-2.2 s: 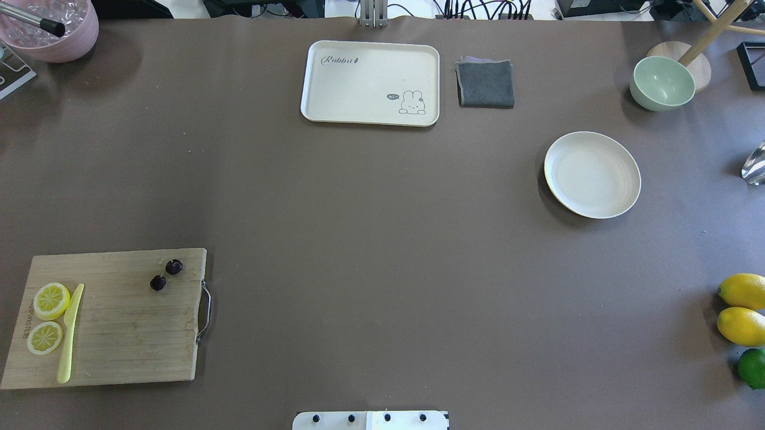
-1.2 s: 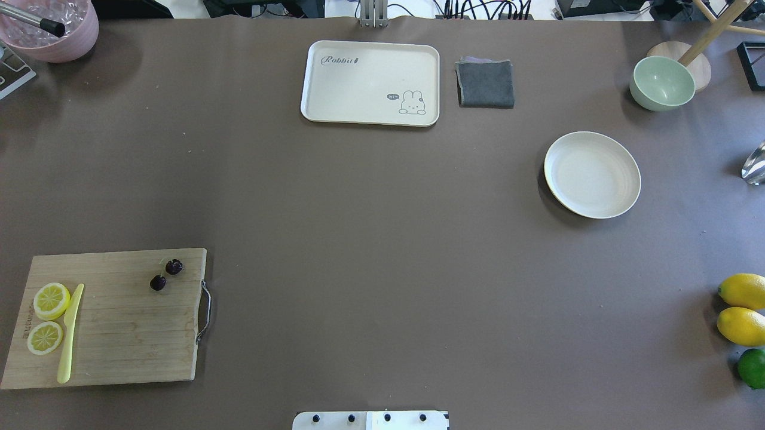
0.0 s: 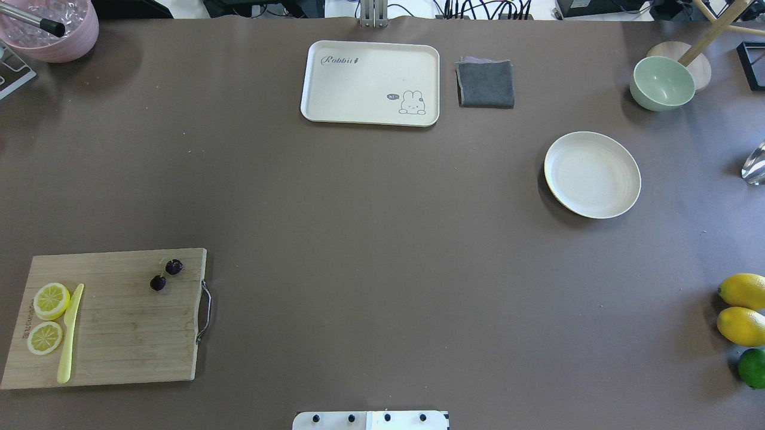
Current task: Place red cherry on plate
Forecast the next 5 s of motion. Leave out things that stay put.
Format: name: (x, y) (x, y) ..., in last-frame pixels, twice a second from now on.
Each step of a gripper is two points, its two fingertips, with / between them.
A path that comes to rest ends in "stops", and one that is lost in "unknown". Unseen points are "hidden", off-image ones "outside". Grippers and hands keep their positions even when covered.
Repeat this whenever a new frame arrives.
round cream plate: (593, 174) (593, 174) (593, 174) (593, 175) (586, 179) (531, 162) (429, 177) (363, 215) (347, 214) stops
robot's left gripper: outside outside outside outside outside outside outside outside outside outside (44, 184)/(82, 187)
robot's right gripper: outside (708, 151)/(751, 154) (640, 166)/(675, 173) (620, 186)/(639, 190) (624, 189)/(628, 191) (581, 171)/(584, 172) (457, 199)/(459, 200) (399, 232)/(401, 233) (384, 215)/(397, 221) (435, 156)/(476, 169) (577, 103)/(626, 108)

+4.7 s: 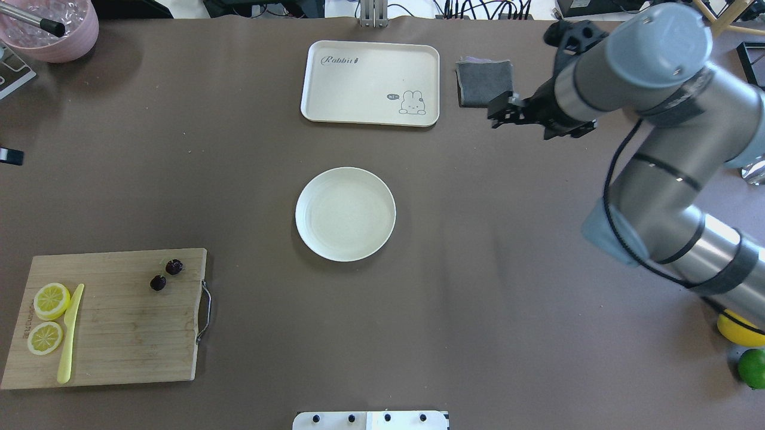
pair of dark red cherries: (166, 274) (166, 274) (166, 274) (166, 274) (170, 274) (184, 267) (236, 246) (302, 216) (322, 209) stops
robot's left gripper: outside/(21, 161) (91, 211)/(129, 215) (150, 248)/(175, 252) (157, 261)/(177, 264) (157, 264)/(171, 267) (168, 261)/(169, 261) (216, 240)/(217, 240) (303, 201)/(304, 201) (318, 195)/(334, 193) (269, 172)/(314, 164) (95, 91)/(153, 96)
robot's right gripper: (494, 124)/(541, 135) (647, 98)/(696, 99) (752, 106)/outside outside outside outside outside outside outside outside outside

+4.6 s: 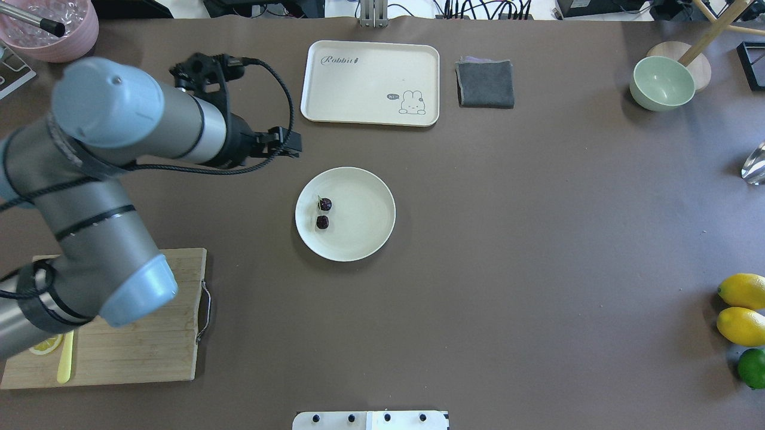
robot's left gripper: (244, 159)/(292, 152) (44, 72)/(104, 81) outside outside outside outside outside outside stops

